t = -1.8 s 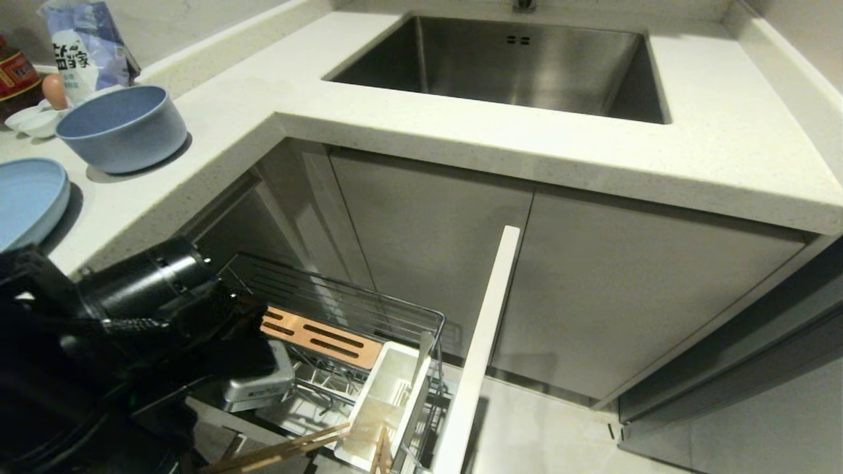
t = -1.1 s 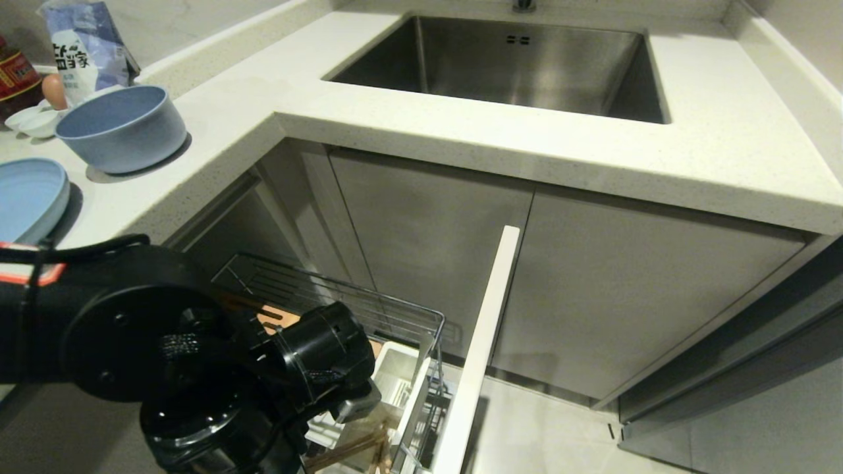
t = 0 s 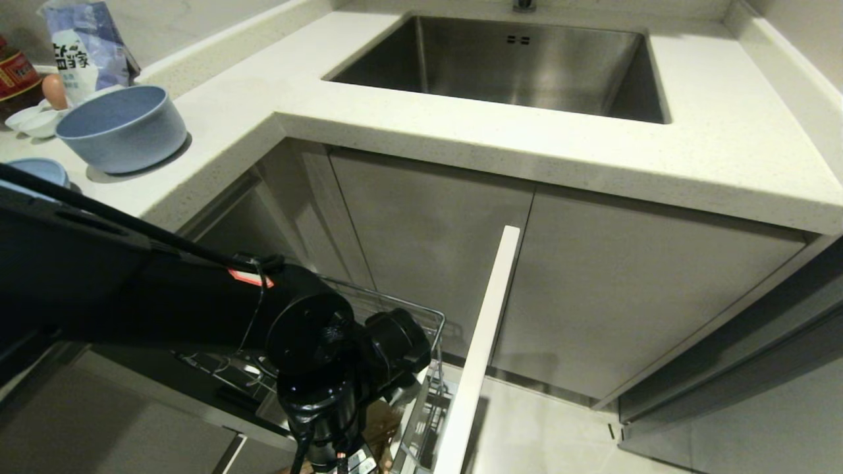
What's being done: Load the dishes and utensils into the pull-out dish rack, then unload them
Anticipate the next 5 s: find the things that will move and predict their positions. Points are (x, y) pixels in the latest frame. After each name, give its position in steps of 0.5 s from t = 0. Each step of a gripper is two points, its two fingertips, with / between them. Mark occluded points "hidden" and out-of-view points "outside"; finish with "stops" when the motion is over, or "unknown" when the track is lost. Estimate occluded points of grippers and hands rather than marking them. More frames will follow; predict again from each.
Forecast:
robot's left gripper: (337, 458)/(340, 465) (342, 458)/(345, 465) (336, 443)/outside (327, 425)/outside (301, 392)/(341, 456) (280, 369)/(282, 372) (223, 231)/(225, 231) (16, 85)/(18, 85) outside outside outside

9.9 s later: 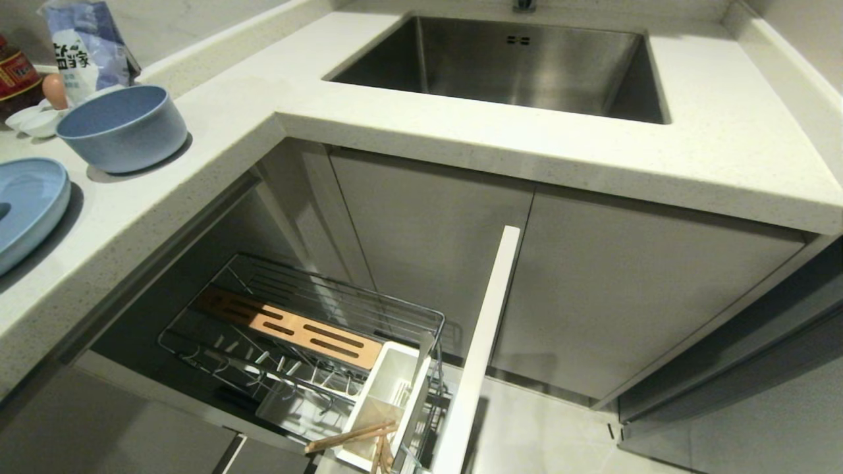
metal spoon: hidden hidden (166, 157) (211, 209) (285, 296) (329, 348) (353, 378) (366, 394) hidden hidden hidden
robot's left gripper: outside outside (56, 132)/(56, 131) (235, 259)/(236, 259) (294, 326)/(295, 326) (341, 370)/(343, 371) (369, 397)/(370, 398) (384, 399)/(385, 399) (393, 405)/(394, 405) (394, 406)/(396, 407) (375, 396)/(412, 401)

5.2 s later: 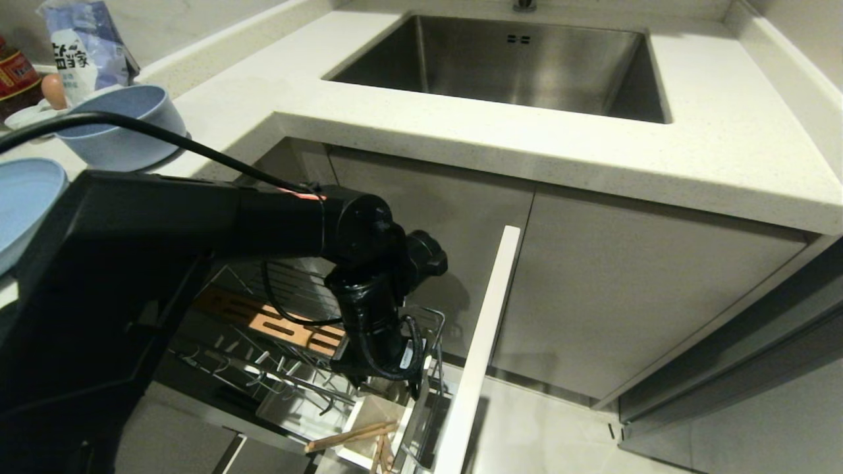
robot's left gripper: (368, 390)/(416, 396) (346, 363)/(400, 367) (318, 307)/(320, 307) (163, 142)/(164, 141) outside (35, 46)/(132, 44) (73, 82)/(181, 85) (95, 103)/(198, 101) (110, 118)/(208, 113) (119, 124)/(215, 119) (156, 122)/(179, 120)

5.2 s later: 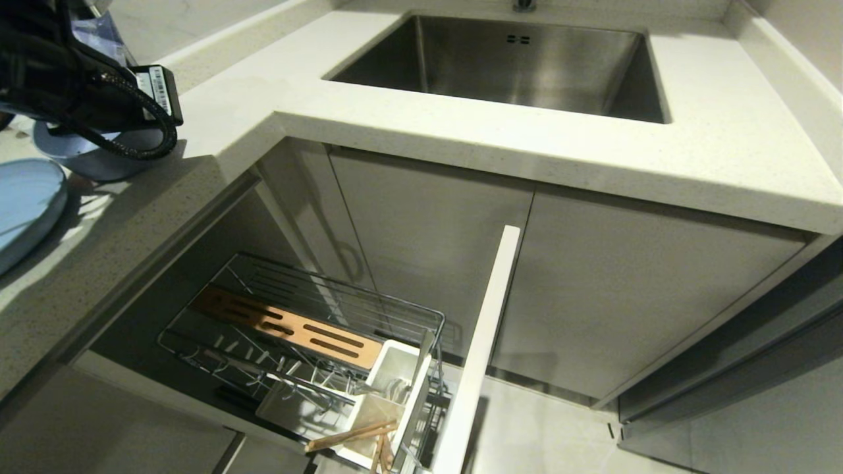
blue bowl: (103, 138) (60, 101) (5, 55) (106, 88) (217, 213) (310, 253) (365, 274) (370, 277) (363, 281) (361, 287) (359, 295)
robot's left gripper: (162, 117)/(167, 117) (121, 65)/(127, 65) outside outside (234, 146)/(235, 141) (314, 204)/(316, 200) (371, 231)/(372, 227) (368, 234)/(369, 231) (359, 243)/(359, 240) (360, 252)/(361, 249) (359, 262)/(359, 259)

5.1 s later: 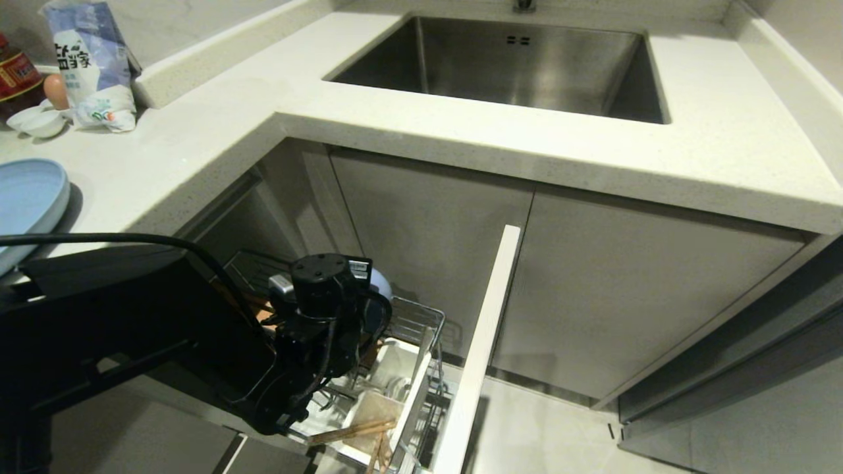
robot's left gripper: (359, 263)/(359, 261) (354, 261)/(354, 259) (355, 266)/(355, 264) (356, 287)/(358, 265) (342, 307)/(348, 261) (316, 305)/(327, 266) (265, 146)/(266, 145) (98, 23)/(100, 22) outside outside/(34, 141) outside/(95, 148)

